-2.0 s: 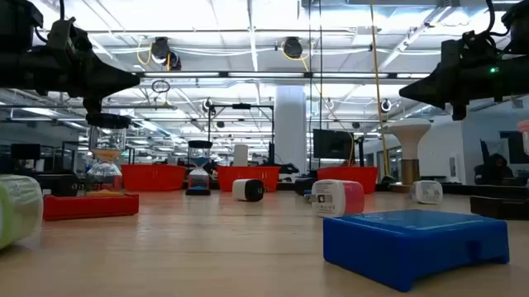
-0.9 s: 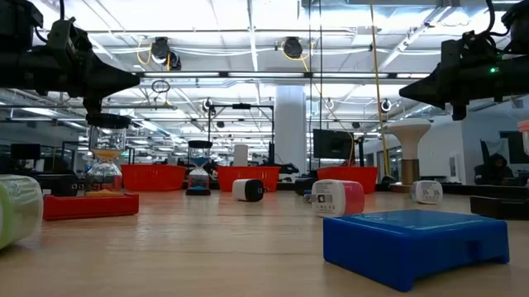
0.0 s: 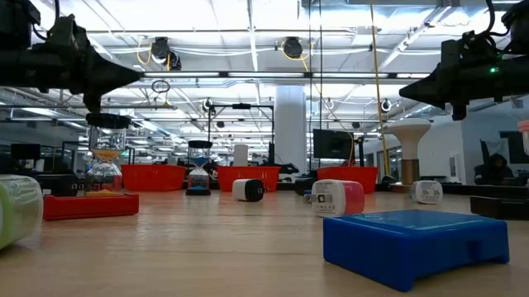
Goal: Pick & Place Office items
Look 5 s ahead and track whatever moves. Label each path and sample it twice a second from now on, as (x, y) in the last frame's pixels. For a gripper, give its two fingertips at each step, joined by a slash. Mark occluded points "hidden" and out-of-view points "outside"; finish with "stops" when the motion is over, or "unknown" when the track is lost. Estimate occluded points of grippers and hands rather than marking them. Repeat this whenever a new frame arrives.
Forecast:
robot's left gripper: (141, 75)/(141, 74) (140, 65)/(140, 64) (146, 74)/(146, 74) (155, 64)/(155, 64) (166, 76)/(166, 76) (159, 103)/(160, 102) (147, 116)/(154, 110) (151, 114)/(162, 108) (134, 116)/(148, 113) (122, 112)/(137, 109) (133, 113)/(147, 110)

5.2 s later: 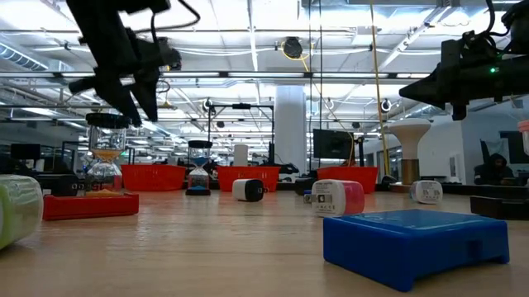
red charger plug: (112, 183) (112, 183) (112, 183) (112, 183) (112, 183) (112, 182) (127, 163) (152, 132) (154, 147) stops
robot's left gripper: (141, 128)/(155, 125) (128, 135)/(144, 131) (87, 148)/(115, 152) (79, 186)/(110, 187) (91, 191)/(112, 192) (105, 182)/(110, 183) (142, 126)/(146, 125) (150, 140)/(154, 140) (149, 153)/(153, 153) (146, 152)/(150, 152) (152, 152)/(156, 151)

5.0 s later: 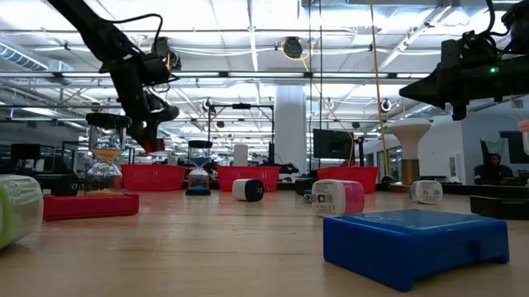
robot's left gripper: (152, 152)/(156, 151) (151, 175)/(157, 175) (151, 176)/(157, 176) (147, 177)/(159, 177) (149, 167)/(157, 168) (156, 166)/(156, 166) (160, 171)/(160, 171) (152, 174)/(152, 174) (147, 173)/(147, 173) (180, 155)/(180, 155) (204, 107)/(204, 106)

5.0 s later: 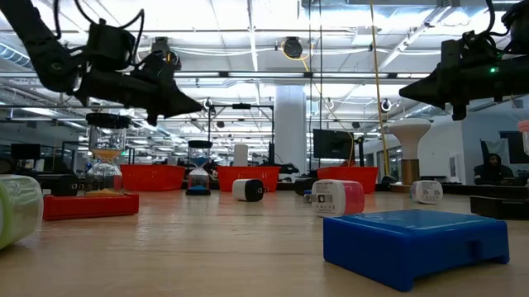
robot's left gripper: (204, 107)/(204, 106) (212, 91)/(212, 91) (213, 86)/(213, 86) stops
robot's right gripper: (401, 95)/(402, 95) (401, 95)/(402, 95) (401, 95)/(402, 95) (401, 78)/(401, 78) (378, 88)/(378, 89) (357, 122)/(357, 122) (324, 156)/(332, 159) (317, 185)/(330, 186) (313, 187)/(324, 187) (315, 190)/(322, 190) (313, 183)/(315, 184)

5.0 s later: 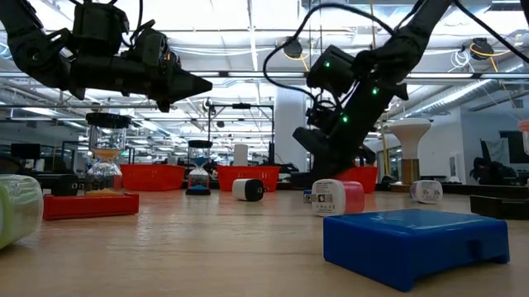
black charger plug: (303, 181) (357, 154) (363, 169) (370, 184) (368, 188) (368, 188) (370, 185) (381, 171) (392, 158) (421, 157) (468, 174)
robot's right gripper: (313, 183)/(315, 184) (375, 149)/(377, 149) (422, 167)/(422, 167) (410, 174)/(411, 173) (403, 162)/(405, 160) (391, 171)/(398, 169) (383, 183)/(389, 181) (381, 189)/(385, 188) (388, 172)/(389, 172) (471, 129)/(472, 129) (492, 151)/(492, 151)

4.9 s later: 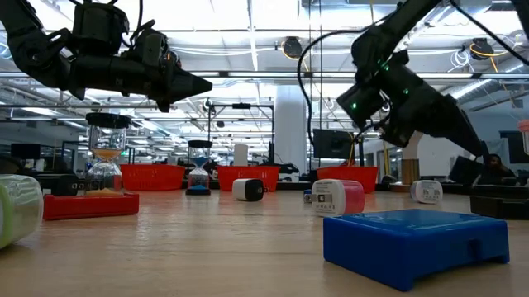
black charger plug: (466, 172) (469, 181) (462, 184) (458, 187) (457, 188) (457, 188) (457, 188) (457, 188) (372, 120) (336, 141) (341, 163)
robot's right gripper: (489, 148)/(489, 148) (491, 155)/(491, 155) (484, 159)/(485, 160) (481, 161)/(483, 162) (479, 154)/(481, 154) (435, 149)/(459, 148) (450, 175)/(477, 172) (453, 182)/(468, 181) (361, 117)/(372, 119) (332, 141)/(341, 141) (338, 160)/(347, 159)

